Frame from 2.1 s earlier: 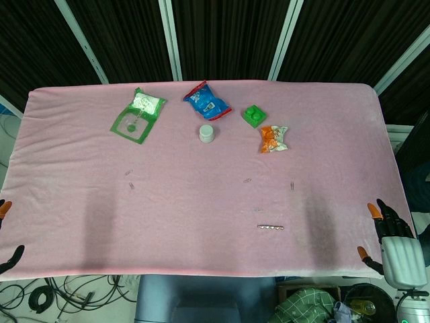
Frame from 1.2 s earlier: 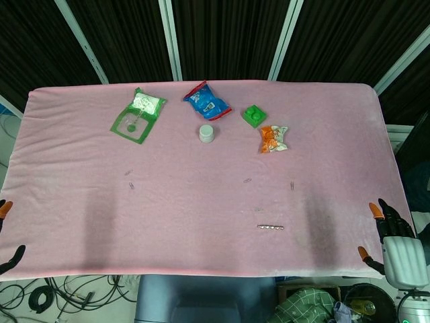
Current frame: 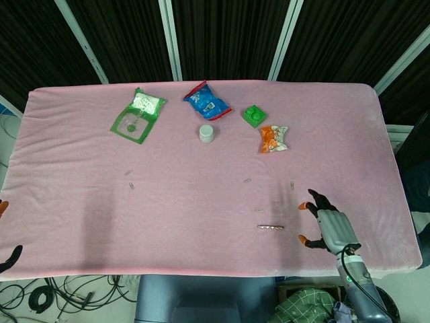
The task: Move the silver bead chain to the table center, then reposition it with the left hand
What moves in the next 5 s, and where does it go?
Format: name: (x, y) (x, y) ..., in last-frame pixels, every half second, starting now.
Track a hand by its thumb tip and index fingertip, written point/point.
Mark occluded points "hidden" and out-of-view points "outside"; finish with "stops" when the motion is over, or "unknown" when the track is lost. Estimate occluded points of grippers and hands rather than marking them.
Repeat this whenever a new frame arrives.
silver bead chain: (271, 227) (271, 227) (271, 227) (271, 227) (271, 227) (271, 227) (271, 227) (271, 227) (272, 227) (272, 225) (264, 217)
right robot hand: (300, 236)/(299, 208) (270, 233)/(269, 215) (263, 229)/(263, 215) (259, 230)/(259, 218) (258, 230)/(258, 221) (259, 230)/(259, 223) (259, 229)/(260, 224) (260, 228)/(260, 225) (260, 228)/(261, 225) (260, 226)/(261, 223) (252, 218)/(253, 214)

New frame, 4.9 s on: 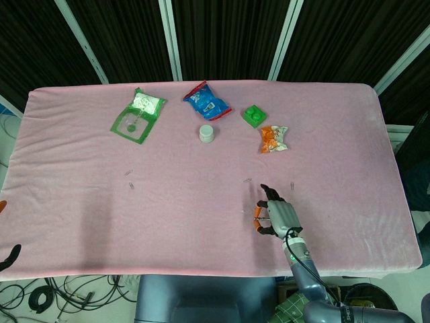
silver bead chain: (267, 219) (250, 208) (237, 199) (239, 201) (245, 206) (250, 206) (250, 196) (245, 180) (240, 177) (240, 174) (250, 174)
paper clip: (259, 209) (259, 209) hidden hidden (259, 209) (259, 209) (257, 199) (255, 185) hidden hidden hidden
right robot hand: (255, 220)/(256, 217) (239, 207)/(240, 204) (228, 195)/(229, 192) (230, 198)/(231, 194) (237, 202)/(238, 199) (241, 204)/(242, 200) (242, 193)/(242, 190) (237, 177)/(238, 174) (233, 174)/(234, 170) (233, 171)/(234, 167) (242, 170)/(244, 167)

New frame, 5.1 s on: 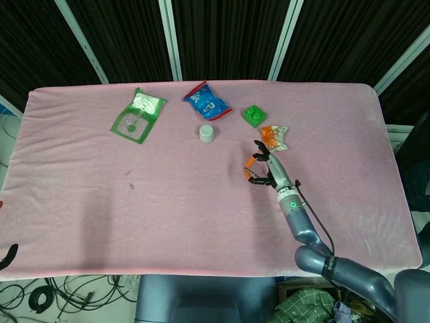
silver bead chain: (253, 174) (282, 179) (287, 179) (286, 180) (278, 182) (259, 187) (231, 192) (211, 195) (198, 196) (192, 200) (191, 201)
right robot hand: (245, 170)/(246, 167) (275, 175)/(276, 172) (281, 174)/(283, 172) (279, 176)/(281, 173) (270, 179)/(272, 176) (248, 187)/(249, 184) (220, 194)/(220, 191) (200, 197)/(200, 194) (186, 199)/(187, 196) (180, 203)/(180, 199) (179, 201)/(179, 181)

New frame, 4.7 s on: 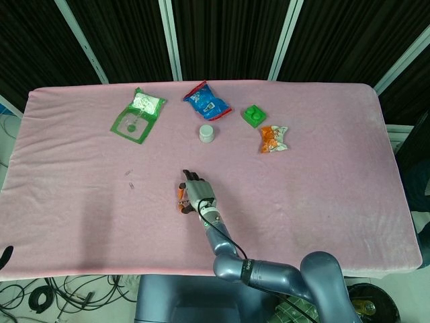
left robot hand: (11, 247)/(0, 205) (13, 247)/(0, 204) (23, 246)/(11, 203) (50, 232)/(46, 190) (87, 225)/(91, 187) (117, 226)/(125, 194) (153, 209)/(159, 187) (166, 206)/(171, 188) (175, 206)/(179, 191) (178, 207)/(182, 195) (179, 206)/(182, 197)
right robot hand: (179, 204)/(179, 200) (179, 199)/(179, 171) (254, 174)/(260, 141) (334, 204)/(340, 165) (364, 236)/(369, 197) (359, 246)/(365, 207) (358, 246)/(363, 207) (359, 245)/(364, 206) (360, 245)/(366, 206) (363, 244)/(370, 205) (365, 243)/(373, 204)

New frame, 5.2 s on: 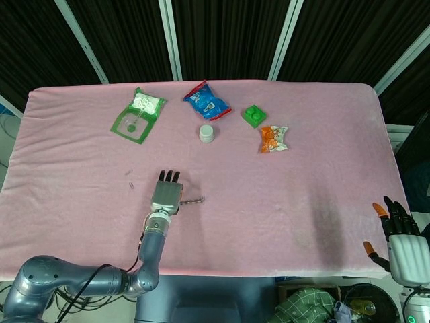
silver bead chain: (191, 201) (191, 202) (191, 203) (190, 203) (189, 203) (188, 197) (175, 185) (151, 174) (134, 172) (129, 178) (127, 182)
paper clip: (201, 201) (201, 201) (202, 203) (200, 204) (198, 205) (197, 200) (183, 188) (158, 178) (140, 176) (135, 183) (133, 186)
paper clip: (202, 200) (202, 200) (203, 203) (202, 204) (200, 205) (198, 200) (184, 188) (160, 178) (142, 176) (136, 183) (134, 187)
paper clip: (204, 200) (204, 200) (204, 203) (203, 205) (200, 205) (199, 200) (184, 189) (160, 179) (142, 176) (136, 183) (134, 187)
left robot hand: (178, 206)/(181, 199) (181, 206)/(183, 200) (180, 205)/(182, 201) (179, 204)/(181, 199) (179, 203)/(181, 198) (178, 197)/(180, 192) (166, 183)/(168, 178) (144, 172)/(146, 168) (128, 169)/(130, 165) (123, 174)/(125, 170) (120, 178)/(122, 174)

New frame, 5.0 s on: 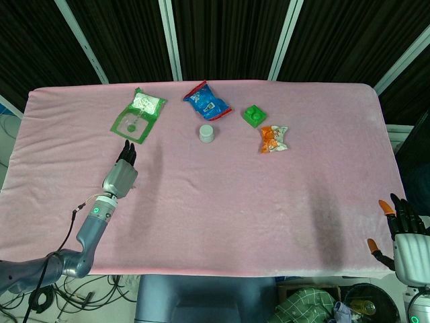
silver bead chain: (127, 182) (128, 182) (120, 172) (118, 165) (121, 167) (124, 169) (125, 168) (124, 165) (124, 164) (141, 171) (153, 182)
paper clip: (133, 186) (134, 186) (126, 176) (124, 170) (126, 172) (129, 174) (131, 173) (129, 171) (130, 169) (148, 175) (162, 185)
paper clip: (134, 187) (135, 187) (127, 177) (125, 170) (127, 172) (130, 175) (131, 174) (130, 171) (130, 169) (149, 176) (163, 185)
paper clip: (134, 187) (135, 187) (127, 177) (125, 171) (127, 172) (130, 175) (131, 174) (130, 171) (130, 169) (149, 176) (163, 186)
paper clip: (132, 186) (133, 186) (126, 177) (123, 171) (126, 172) (128, 175) (130, 174) (129, 171) (129, 169) (148, 176) (162, 186)
paper clip: hidden hidden (128, 172) (128, 172) (128, 173) (129, 175) (131, 174) (129, 171) (130, 169) (150, 176) (165, 185)
left robot hand: (120, 178)/(122, 174) (122, 178)/(124, 174) (114, 168)/(116, 164) (111, 161)/(113, 157) (114, 162)/(116, 158) (118, 165)/(120, 161) (119, 164)/(121, 160) (118, 161)/(120, 157) (118, 160)/(120, 156) (132, 168)/(134, 164) (141, 180)/(143, 176)
right robot hand: (369, 240)/(380, 201) (370, 239)/(380, 201) (369, 239)/(380, 201) (371, 239)/(382, 200) (370, 240)/(381, 199) (370, 240)/(382, 199) (371, 240)/(384, 199) (372, 240)/(386, 199) (373, 239)/(388, 198) stops

